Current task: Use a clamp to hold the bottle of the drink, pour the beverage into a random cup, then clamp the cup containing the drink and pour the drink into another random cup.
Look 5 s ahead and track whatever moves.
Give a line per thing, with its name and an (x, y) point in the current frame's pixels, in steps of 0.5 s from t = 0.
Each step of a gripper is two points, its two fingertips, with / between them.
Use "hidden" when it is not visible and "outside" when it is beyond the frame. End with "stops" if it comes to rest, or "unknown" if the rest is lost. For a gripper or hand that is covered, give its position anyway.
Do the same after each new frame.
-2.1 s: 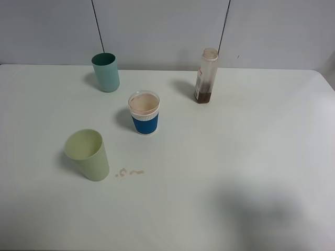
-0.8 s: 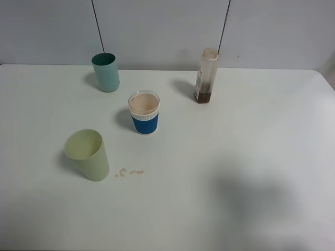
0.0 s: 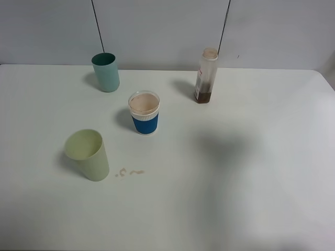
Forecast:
black robot gripper: outside (303, 55)/(305, 48) (266, 66)/(269, 61) (247, 76)/(250, 71) (233, 86)/(237, 82) (223, 98)/(226, 95) (218, 103)/(221, 100) (215, 103)/(218, 100) (207, 95)/(213, 93) (193, 101)/(213, 98) (188, 94)/(215, 89)

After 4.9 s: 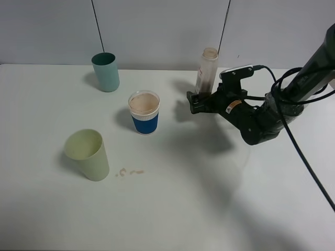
clear plastic drink bottle: (206, 76) (206, 76) (206, 76) (206, 76) (206, 76) (206, 76) (205, 75) (201, 74) (199, 64) (197, 53) (191, 48)
black robot gripper: (188, 94)/(215, 89) (187, 93)/(216, 89) (185, 91)/(216, 86) (182, 85)/(215, 81) (182, 84)/(214, 80) (184, 84)/(214, 80) (193, 84)/(212, 81) (190, 84)/(209, 81) (190, 77)/(209, 72) (190, 69)/(208, 62) (188, 66)/(205, 57)

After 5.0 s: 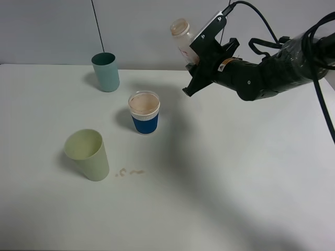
clear plastic drink bottle: (191, 48) (181, 56) (175, 61) (176, 65) (176, 68) (172, 67) (168, 66) (163, 65) (167, 72) (168, 75) (169, 76)
black robot gripper: (188, 66)/(205, 57) (183, 74)/(198, 61) (180, 78)/(193, 61) (183, 79)/(192, 61) (186, 81)/(192, 61) (183, 79)/(187, 59) (179, 77)/(182, 57) (175, 75)/(178, 54) (180, 81)/(180, 59) (182, 82)/(180, 61) (184, 82)/(181, 62)

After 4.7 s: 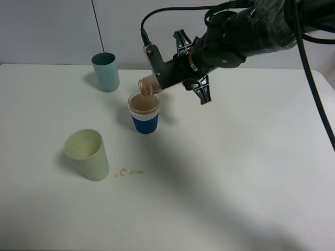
black robot gripper: (183, 82)/(180, 62) (185, 82)/(181, 62) (187, 83)/(182, 62) (188, 83)/(183, 63) (189, 81)/(184, 61) (191, 80)/(184, 60) (191, 79)/(184, 59) (189, 78)/(182, 57) (188, 76)/(180, 56) (187, 75)/(178, 55) (185, 74)/(176, 54)

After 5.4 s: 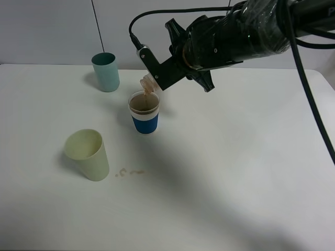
clear plastic drink bottle: (165, 70) (161, 69) (157, 68) (155, 66) (153, 65) (153, 65) (155, 67) (156, 67) (151, 63) (156, 59) (165, 55)
black robot gripper: (184, 73)/(174, 53) (180, 71)/(170, 52) (176, 69)/(165, 51) (174, 67)/(163, 49) (172, 65)/(161, 47) (172, 63)/(159, 47) (173, 63)/(159, 48) (173, 62)/(159, 48) (171, 63)/(159, 46) (172, 68)/(169, 48) (175, 70)/(179, 51)

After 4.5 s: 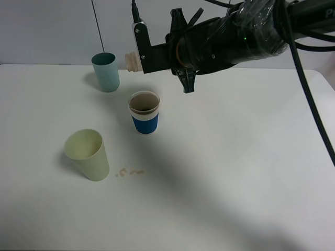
clear plastic drink bottle: (156, 59) (166, 55) (175, 51) (185, 47) (201, 49) (219, 51) (222, 59) (226, 73) (235, 72) (244, 71) (237, 61)
black robot gripper: (172, 68)/(169, 48) (175, 70)/(179, 51) (178, 71)/(189, 55) (181, 72)/(200, 59) (193, 72)/(213, 61) (208, 71)/(230, 62) (209, 73)/(232, 68) (212, 85)/(234, 82) (221, 84)/(243, 81) (229, 81)/(251, 80) (222, 72)/(243, 71)

